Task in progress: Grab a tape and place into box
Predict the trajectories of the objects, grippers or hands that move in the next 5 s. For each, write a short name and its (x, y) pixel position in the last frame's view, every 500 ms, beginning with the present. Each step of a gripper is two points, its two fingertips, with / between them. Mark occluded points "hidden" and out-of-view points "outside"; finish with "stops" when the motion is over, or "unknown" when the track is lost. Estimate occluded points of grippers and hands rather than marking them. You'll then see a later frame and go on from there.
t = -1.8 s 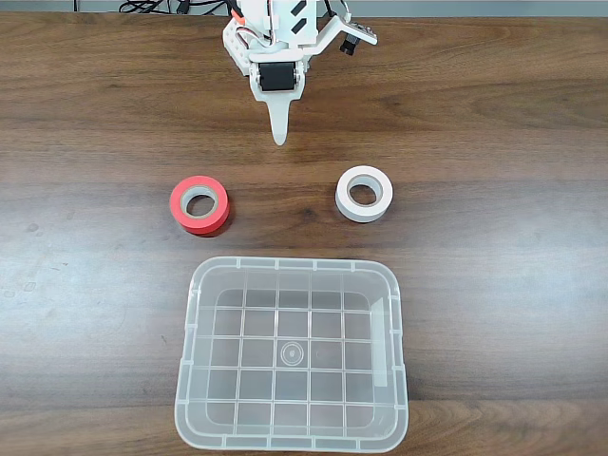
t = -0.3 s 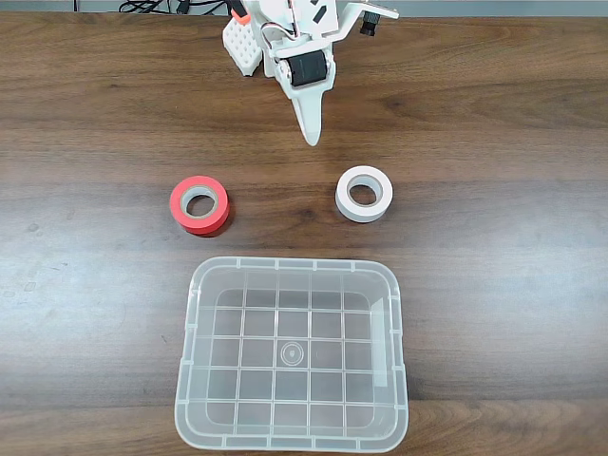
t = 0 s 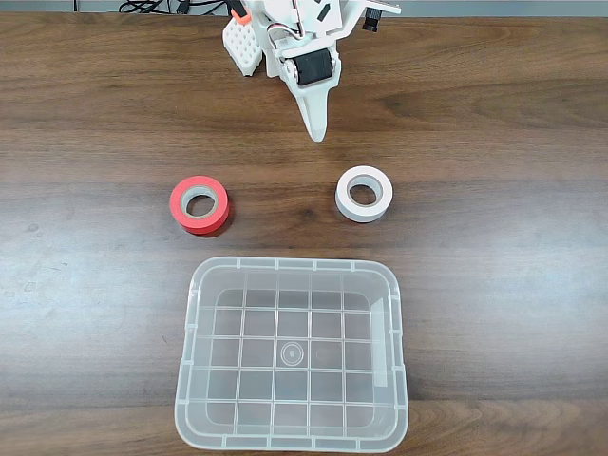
white tape roll: (364, 194) (364, 194) (364, 194) (364, 194) (364, 194) (364, 194) (362, 191) (355, 184) (361, 164) (336, 207) (303, 266)
gripper: (317, 143)/(317, 143) (332, 127)/(332, 127) (356, 150)/(356, 150) (367, 193)/(367, 193) (368, 206)/(374, 214) (362, 196)/(385, 225) (363, 199)/(380, 219) (364, 199)/(368, 204) (373, 182)/(377, 187) (364, 161)/(369, 166) (308, 239)/(312, 244)

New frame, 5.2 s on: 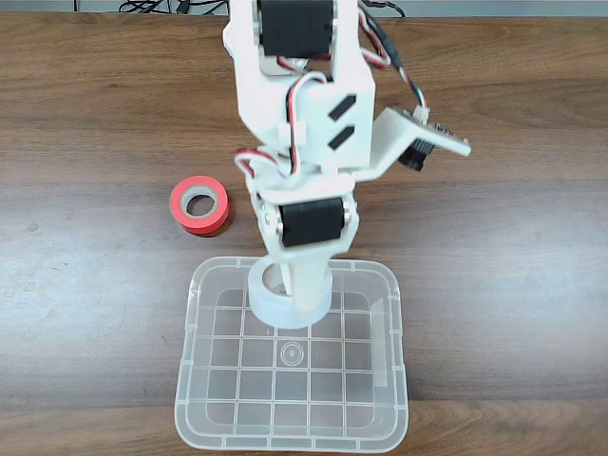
white tape roll: (290, 290) (291, 318) (291, 347) (292, 352) stops
gripper: (298, 299)/(301, 306) (298, 350)/(300, 357) (296, 346)/(306, 375) (294, 325)/(301, 347) (292, 244)/(293, 245) (285, 105)/(285, 105) (292, 91)/(292, 91) (291, 147)/(291, 147) (285, 152)/(285, 152) stops

